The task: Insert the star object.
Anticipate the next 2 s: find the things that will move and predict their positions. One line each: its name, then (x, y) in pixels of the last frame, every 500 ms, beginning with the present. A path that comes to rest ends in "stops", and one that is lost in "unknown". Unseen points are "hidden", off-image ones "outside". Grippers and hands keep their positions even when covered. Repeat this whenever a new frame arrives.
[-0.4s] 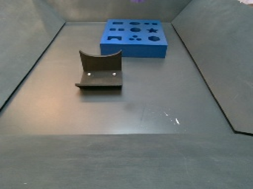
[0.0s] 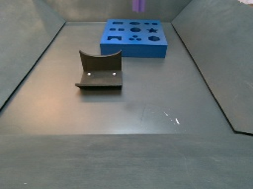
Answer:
purple star peg: (139, 6) (145, 9) (156, 13) (155, 15) (151, 15)

